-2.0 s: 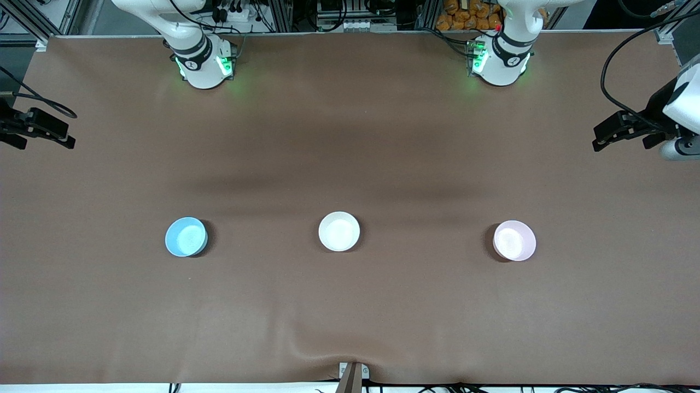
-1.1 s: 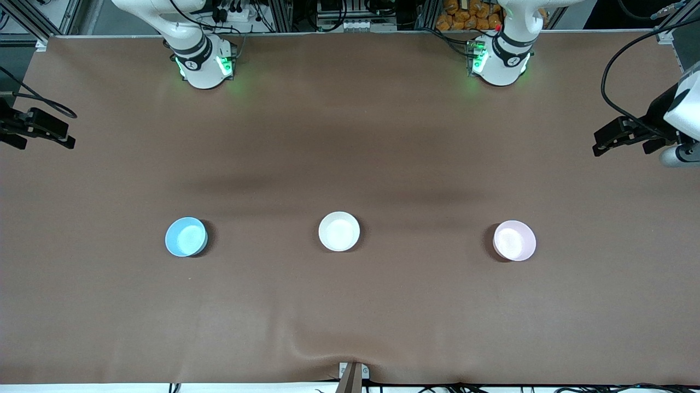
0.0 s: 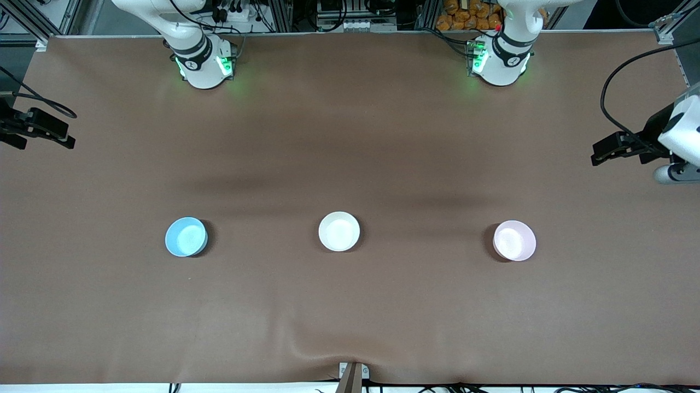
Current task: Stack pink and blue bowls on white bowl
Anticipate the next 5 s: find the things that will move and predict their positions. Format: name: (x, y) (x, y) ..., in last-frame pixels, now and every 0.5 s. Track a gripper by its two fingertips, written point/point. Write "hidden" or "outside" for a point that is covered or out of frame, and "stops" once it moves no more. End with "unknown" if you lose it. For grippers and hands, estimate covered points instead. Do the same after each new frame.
pink bowl: (514, 240) (514, 240) (514, 240) (514, 240) (514, 240) (514, 240) (514, 240) (514, 240) (506, 240) (479, 236) (431, 230)
robot's left gripper: (594, 162)/(639, 160) (586, 181)/(627, 178) (574, 195)/(613, 192) (555, 211)/(591, 209) (540, 226)/(572, 224) (534, 238)/(563, 235) (526, 241)/(549, 239) (530, 241)/(531, 241) (524, 243)/(525, 243) (497, 235)/(498, 235) (447, 227)/(448, 227)
robot's right gripper: (27, 145)/(72, 144) (27, 145)/(72, 144) (27, 145)/(72, 144) (27, 145)/(72, 144) (26, 145)/(72, 144) (26, 145)/(72, 144) (26, 145)/(72, 144) (26, 145)/(72, 144) (26, 145)/(71, 144) (35, 148)/(79, 147) (57, 164)/(97, 164)

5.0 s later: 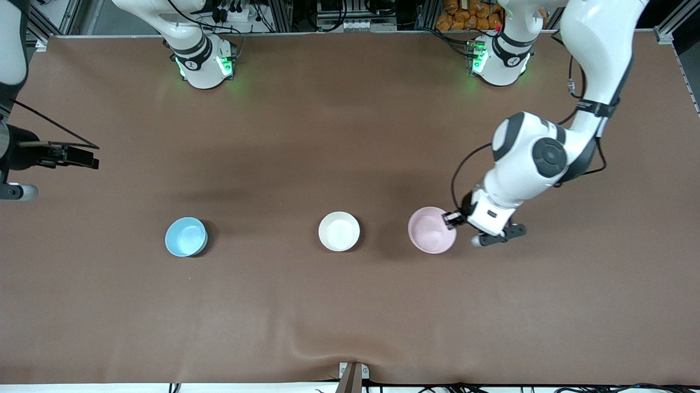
pink bowl: (432, 230) (376, 220) (354, 217) (340, 222) (339, 225) stops
blue bowl: (186, 237) (186, 237) (186, 237) (186, 237) (186, 237) (186, 237) (186, 237) (186, 237) (186, 237) (187, 237) (199, 243)
robot's left gripper: (449, 227)/(450, 227) (392, 215)/(393, 215) (370, 213)/(371, 212) (355, 217)/(356, 217) (354, 221)/(355, 220) (352, 223)/(354, 222) (343, 228)/(364, 222) (376, 239)/(407, 230) (438, 221)/(475, 214) (516, 193)/(559, 191) (554, 160)/(599, 159)
robot's right gripper: (57, 163)/(96, 164) (70, 178)/(107, 180) (81, 186)/(116, 187) (101, 202)/(134, 203) (120, 217)/(152, 217) (130, 225)/(161, 225) (146, 227)/(176, 226) (148, 230)/(177, 229) (146, 237)/(175, 235) (159, 233)/(181, 232) (175, 235)/(177, 235)

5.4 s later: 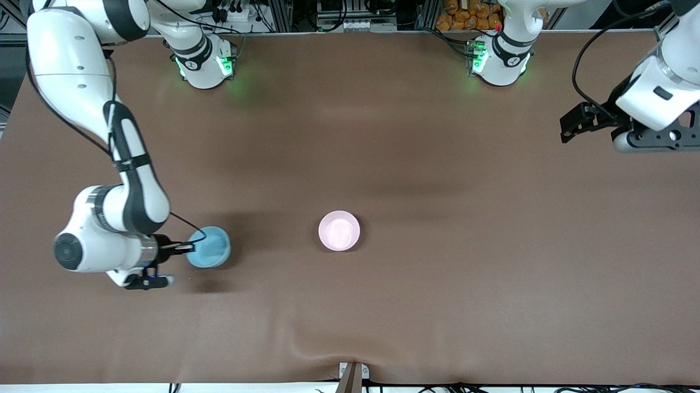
blue bowl: (208, 247) (269, 241) (317, 230) (332, 233) (336, 232) stops
robot's left gripper: (564, 140)/(610, 139) (577, 128)/(623, 125) (584, 128)/(632, 125) (585, 126)/(632, 123) stops
robot's right gripper: (191, 247)/(192, 247) (253, 238)/(254, 238) (303, 221)/(304, 222) (320, 225)/(321, 225) (323, 220)/(324, 220) (317, 215)/(330, 220) (279, 225)/(307, 234) (190, 210)/(218, 216) (86, 157)/(122, 160) (50, 144)/(90, 146) (43, 152)/(85, 153)

